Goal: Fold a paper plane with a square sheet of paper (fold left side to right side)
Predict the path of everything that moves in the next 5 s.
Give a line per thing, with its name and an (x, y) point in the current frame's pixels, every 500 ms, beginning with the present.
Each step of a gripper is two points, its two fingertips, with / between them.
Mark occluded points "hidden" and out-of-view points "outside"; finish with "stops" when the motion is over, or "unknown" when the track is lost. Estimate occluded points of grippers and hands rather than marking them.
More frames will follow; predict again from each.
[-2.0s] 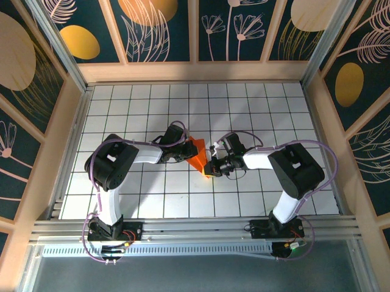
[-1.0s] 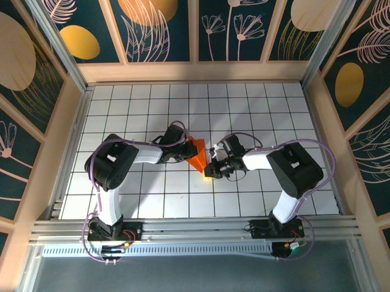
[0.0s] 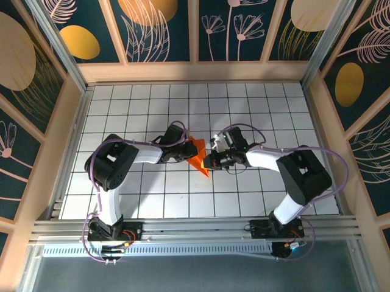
robot's left gripper: (196, 153)/(196, 153) (196, 153)/(196, 153) (196, 153)/(196, 153) (197, 152)/(197, 152) (202, 153)/(202, 153) (202, 157)/(202, 157) (202, 156)/(202, 156) (198, 149)/(198, 149) (192, 138)/(192, 138) (181, 130)/(182, 130) (190, 141)/(190, 141)

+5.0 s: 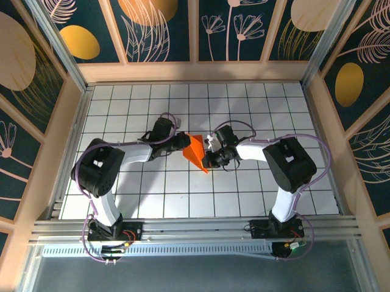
robot's left gripper: (189, 140)/(189, 140) (198, 149)/(198, 149) stops
robot's right gripper: (203, 167)/(204, 167) (204, 167)/(204, 167) (203, 166)/(203, 166) (199, 162)/(199, 162) (200, 163)/(201, 163) (204, 156)/(204, 156) (208, 158)/(208, 158) (207, 159)/(207, 159) (203, 166)/(203, 166) (202, 169)/(202, 169) (203, 171)/(203, 171)

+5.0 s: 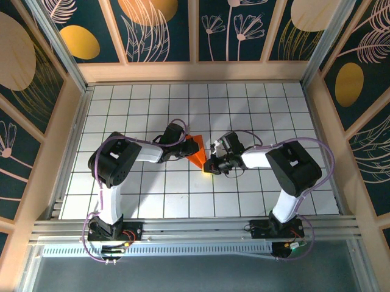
robot's left gripper: (198, 149)/(198, 149) (198, 149)/(198, 149) (198, 149)/(198, 149) (198, 149)/(198, 149) (198, 149)/(198, 149) (198, 149)/(198, 149) (198, 149)/(198, 149) (198, 149)/(198, 149) (198, 149)/(198, 149) (198, 148)/(199, 147) (186, 135)/(191, 134)
robot's right gripper: (203, 171)/(203, 171) (203, 172)/(203, 172) (199, 160)/(199, 160) (200, 162)/(200, 162) (200, 163)/(200, 163) (202, 166)/(203, 166) (205, 169)/(205, 169) (206, 171)/(206, 171) (208, 175)/(208, 175) (212, 165)/(216, 166) (207, 151)/(213, 152)

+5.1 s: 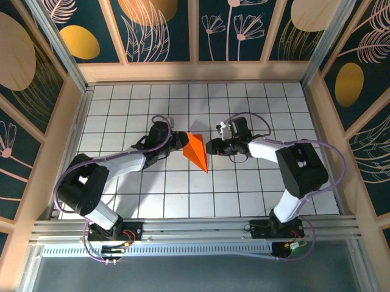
orange folded paper: (196, 150) (196, 150) (195, 148) (199, 131) (192, 131) (188, 131) (187, 131) (186, 131) (186, 130) (188, 131) (191, 129)
robot's left gripper: (181, 139)/(186, 137) (170, 145)/(177, 143) (166, 139)/(173, 136) (167, 129)/(177, 128) (180, 129)/(186, 130) (185, 127)/(189, 127) (187, 127)/(188, 127) stops
robot's right gripper: (205, 150)/(212, 151) (198, 149)/(204, 149) (201, 144)/(201, 144) (204, 129)/(204, 129) (200, 130)/(200, 129) (198, 129)/(198, 129) (196, 133)/(196, 133) (196, 133)/(196, 133) (197, 131)/(197, 131) (202, 126)/(203, 125) (207, 133)/(211, 130)

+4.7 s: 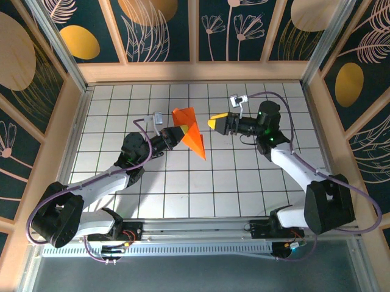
orange folded paper: (190, 131) (192, 127) (193, 127) (194, 126) (197, 114) (203, 127) (205, 139) (205, 141) (205, 141) (205, 141) (198, 146)
robot's left gripper: (187, 127)/(187, 127) (188, 123)/(189, 123) (190, 123)/(190, 123) (188, 124)/(190, 124) (155, 127)/(162, 124) (134, 139)/(142, 135) (133, 141)/(142, 137) (156, 140)/(166, 135) (187, 138)/(196, 132) (197, 135)/(200, 133) (193, 140)/(194, 140)
robot's right gripper: (208, 123)/(211, 120) (203, 139)/(206, 136) (199, 137)/(201, 135) (201, 134)/(201, 134) (200, 123)/(200, 123) (208, 136)/(208, 136) (197, 150)/(206, 143) (214, 132)/(231, 132) (237, 130)/(250, 137) (239, 127)/(252, 134) (233, 131)/(242, 135)

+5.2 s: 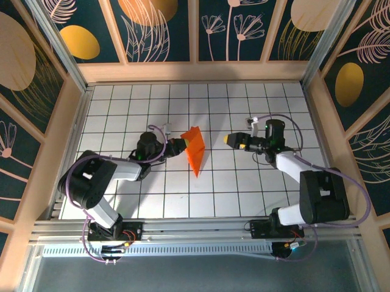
orange folded paper: (194, 148) (197, 152) (197, 156) (198, 158) (200, 157) (200, 157) (200, 158) (201, 158) (201, 158) (203, 158) (205, 158)
robot's left gripper: (188, 142)/(188, 142) (190, 146)/(190, 146) (190, 149)/(190, 149) (190, 150)/(190, 150) (182, 147)/(187, 147) (186, 154)/(195, 156) (206, 166)/(215, 171) (199, 166)/(209, 171) (200, 167)/(204, 169) (200, 167)/(200, 167) (204, 166)/(204, 166)
robot's right gripper: (224, 139)/(233, 140) (206, 154)/(212, 152) (203, 149)/(206, 146) (203, 145)/(205, 143) (206, 142)/(206, 142) (208, 144)/(209, 144) (210, 143)/(210, 143) (210, 144)/(210, 144) (210, 144)/(210, 144) (212, 143)/(213, 144) (232, 126)/(237, 129)

